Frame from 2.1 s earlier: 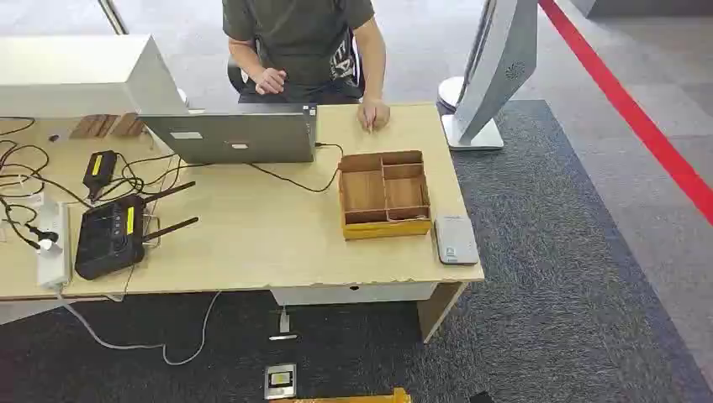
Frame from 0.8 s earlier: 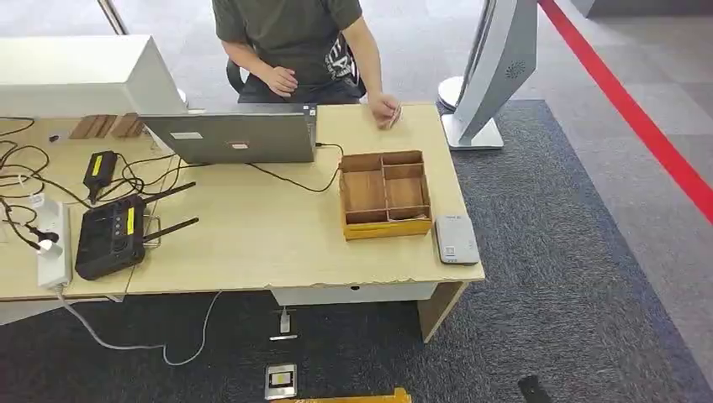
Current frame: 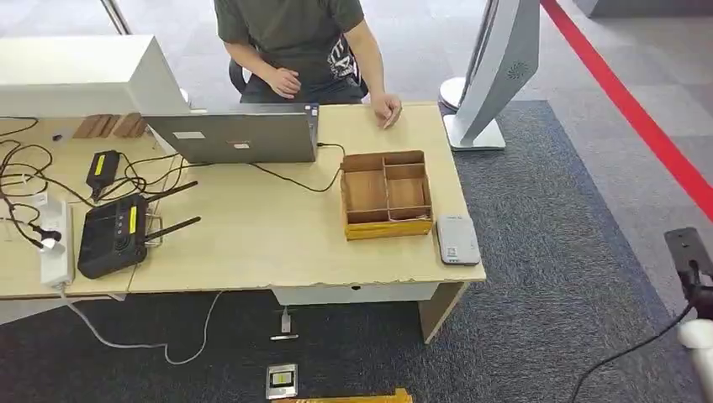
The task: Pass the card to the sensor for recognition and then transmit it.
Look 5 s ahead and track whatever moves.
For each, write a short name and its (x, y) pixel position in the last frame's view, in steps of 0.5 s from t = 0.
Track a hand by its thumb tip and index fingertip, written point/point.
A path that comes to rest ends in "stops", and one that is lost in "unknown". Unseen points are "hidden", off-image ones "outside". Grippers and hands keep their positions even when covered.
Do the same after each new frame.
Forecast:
white ID card: (392, 118) (393, 118) (399, 103) (410, 79) (440, 112) (449, 139) hidden hidden hidden hidden hidden
robot hand: outside outside outside (499, 138)/(516, 56) (456, 147)/(456, 77) (453, 150)/(450, 105) (462, 148)/(461, 108) (470, 145)/(472, 112) (478, 143)/(483, 116) (471, 175)/(478, 146) (469, 190)/(475, 165)
human hand on the left: (297, 73)/(300, 88) (300, 78)/(301, 92) (303, 85)/(302, 99) (306, 90)/(304, 101) (294, 98)/(293, 107) (291, 98)/(290, 108) (296, 97)/(294, 107) (301, 96)/(299, 105) stops
human hand on the right: (390, 116)/(389, 125) (391, 116)/(390, 125) (398, 101)/(395, 112) (410, 76)/(405, 90) (442, 105)/(450, 110) (448, 129)/(459, 129) (425, 130)/(435, 132) (402, 131)/(411, 135) (379, 131)/(387, 138) stops

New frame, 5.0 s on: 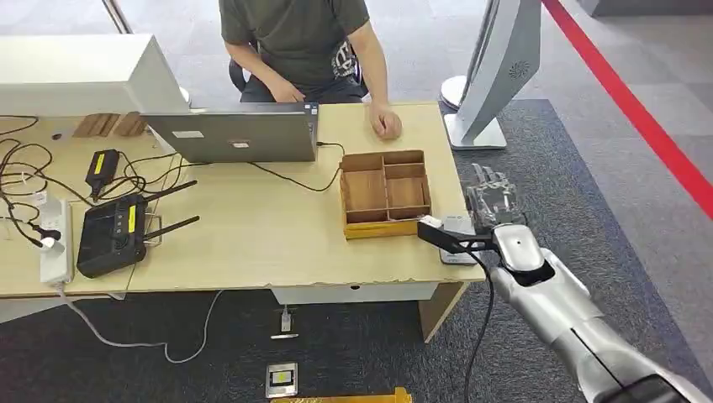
robot hand: (469, 190)/(475, 165) (469, 209)/(474, 185) (462, 219)/(467, 196) (469, 213)/(475, 189) (479, 176)/(485, 151) (458, 119)/(463, 88) (412, 105)/(414, 70) (380, 121)/(381, 87) (383, 137)/(390, 103) (379, 165)/(399, 105) (411, 205)/(431, 139)
human hand on the left: (303, 96)/(300, 105) (303, 96)/(300, 105) (303, 96)/(300, 105) (303, 96)/(300, 105) (303, 97)/(299, 105) (295, 98)/(291, 107) (285, 97)/(282, 108) (284, 97)/(281, 108) (285, 97)/(281, 108) stops
human hand on the right: (379, 131)/(387, 138) (379, 131)/(387, 138) (379, 131)/(387, 138) (379, 131)/(387, 138) (379, 131)/(387, 138) (375, 119)/(385, 126) (369, 111)/(384, 115) (368, 134)/(384, 131) (367, 129)/(378, 139) (362, 97)/(370, 104) (353, 107)/(364, 118)

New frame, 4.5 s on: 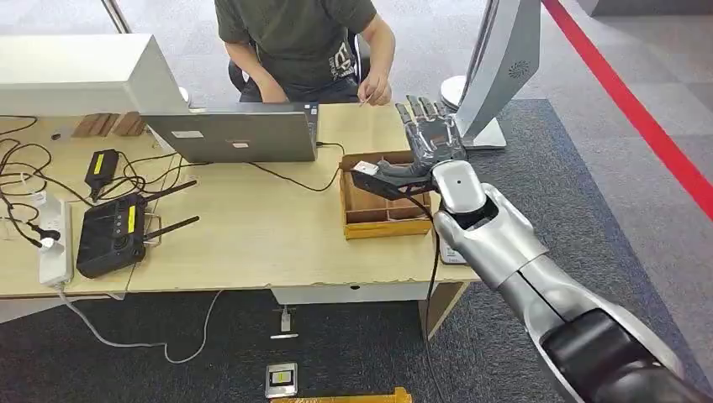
white ID card: (367, 99) (359, 111) (353, 120) stops
robot hand: (379, 165)/(399, 105) (411, 205)/(431, 139) (435, 237)/(454, 167) (429, 235)/(441, 173) (424, 238)/(432, 179) (418, 238)/(426, 178) (422, 240)/(430, 184) (421, 246)/(429, 189) (418, 246)/(425, 190) (415, 246)/(421, 190) (409, 249)/(416, 193)
human hand on the right: (362, 97)/(370, 104) (353, 107)/(364, 118) (347, 115)/(359, 130) (350, 119)/(356, 132) stops

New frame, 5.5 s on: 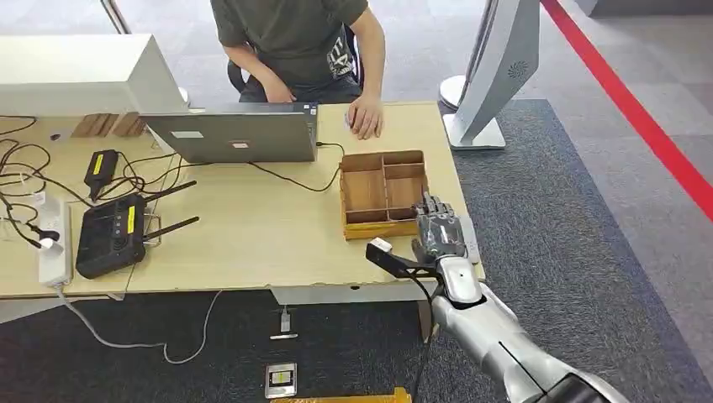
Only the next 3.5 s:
dark card: (408, 215) (414, 224) (410, 223) (406, 194) (403, 166) (399, 138) stops
robot hand: (414, 235)/(418, 206) (420, 227)/(421, 212) (416, 226)/(417, 210) (412, 196)/(412, 178) (409, 167)/(407, 147) (405, 137)/(402, 115) (400, 150)/(399, 111) (394, 162)/(396, 108)
human hand on the right: (350, 121)/(354, 134) (350, 121)/(354, 134) (350, 121)/(354, 134) (354, 112)/(361, 125) (357, 104)/(368, 117) (361, 95)/(374, 108) (369, 114)/(385, 123) (376, 133)/(396, 137)

